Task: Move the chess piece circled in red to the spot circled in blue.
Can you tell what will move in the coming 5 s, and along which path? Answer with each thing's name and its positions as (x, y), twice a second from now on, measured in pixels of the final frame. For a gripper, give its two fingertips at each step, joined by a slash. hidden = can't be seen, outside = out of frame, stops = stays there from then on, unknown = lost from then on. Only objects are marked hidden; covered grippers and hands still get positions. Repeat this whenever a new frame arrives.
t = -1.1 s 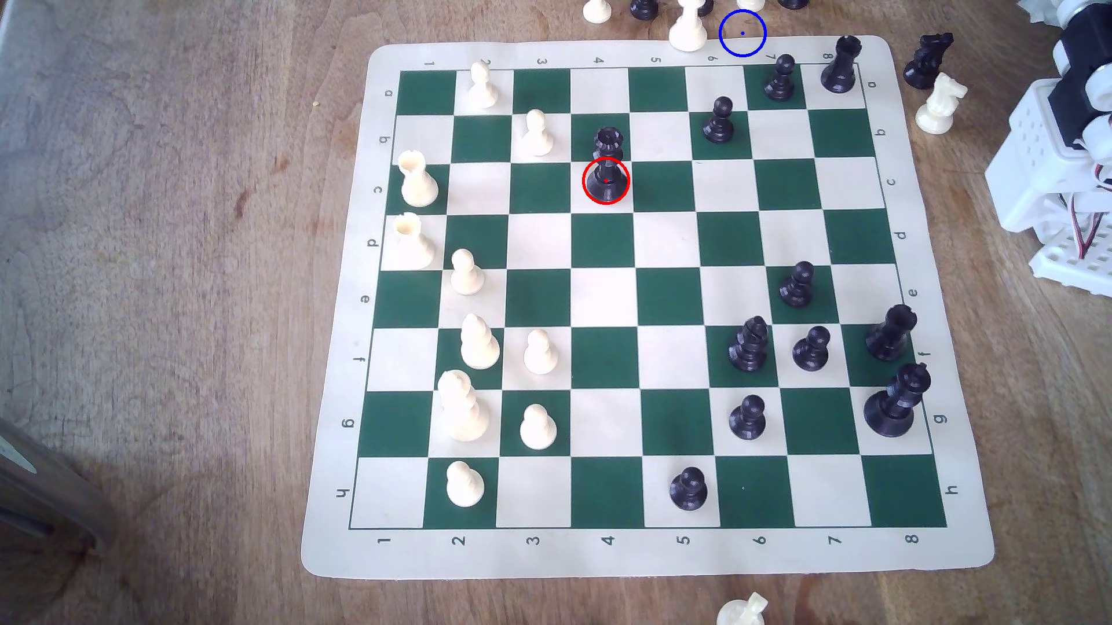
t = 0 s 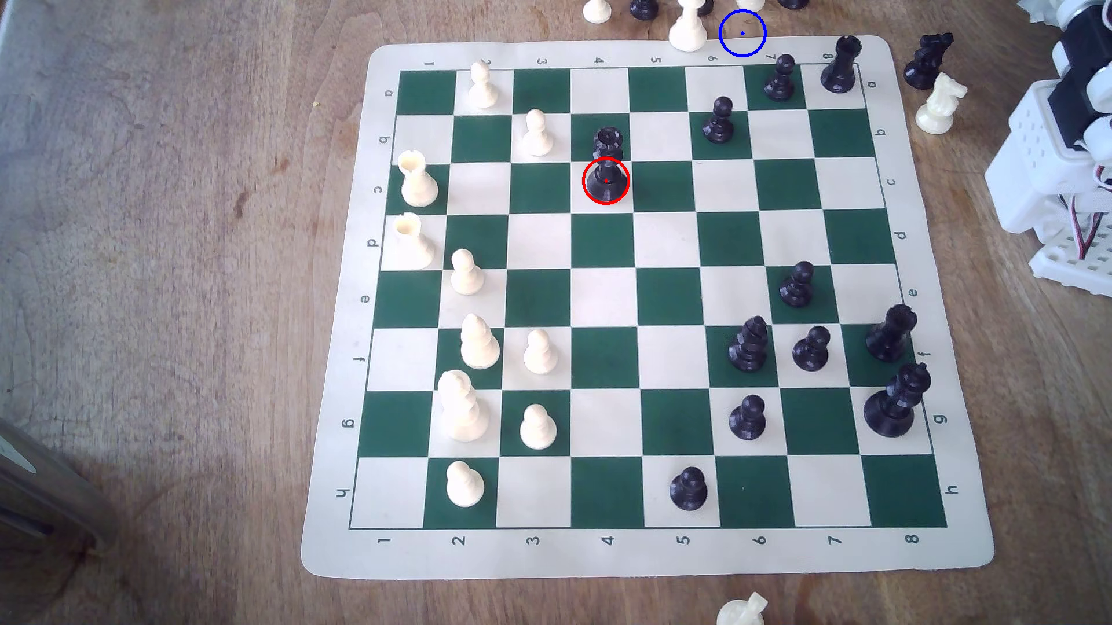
black chess queen: (606, 167) (606, 167) (606, 167) (606, 167) (606, 167) (606, 167) (606, 167) (606, 167) (606, 167) (623, 92) (640, 17)
gripper: outside outside (653, 63)/(654, 55) (592, 122)/(596, 99) (593, 123)/(599, 94) (589, 142)/(595, 116) (595, 149)/(602, 121) (596, 159)/(602, 132) (598, 160)/(602, 137) (603, 162)/(605, 153) (619, 5)/outside

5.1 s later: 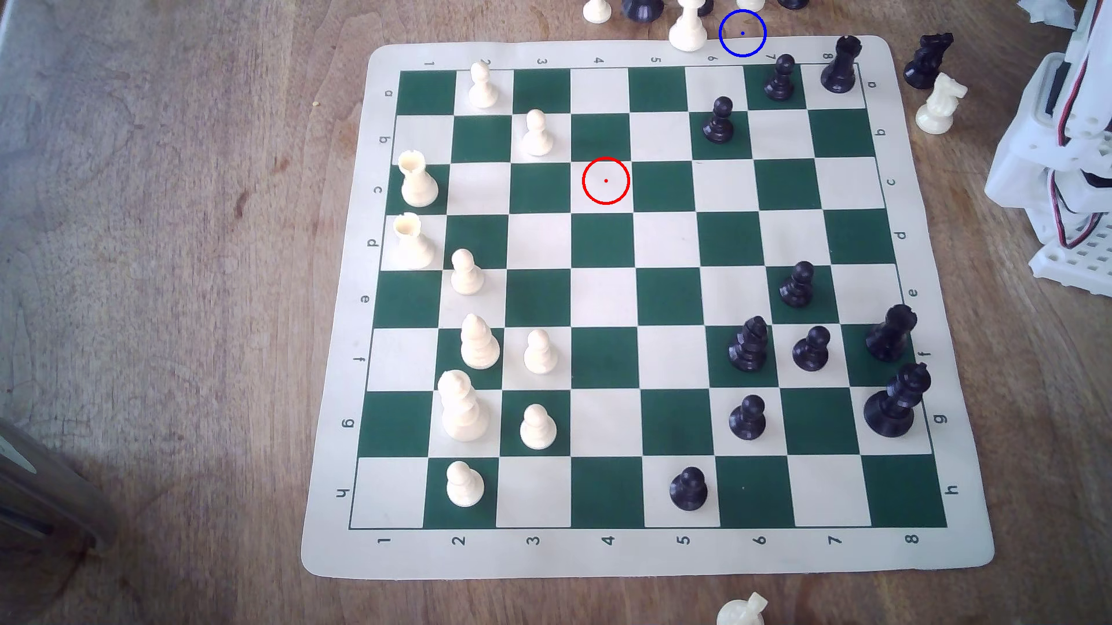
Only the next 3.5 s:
black chess queen: (643, 2) (703, 1) (763, 0) (752, 3) (746, 15) stops
gripper: outside outside outside outside (729, 6)/outside (726, 8)/(731, 1) (726, 13)/(733, 5) (719, 0)/outside

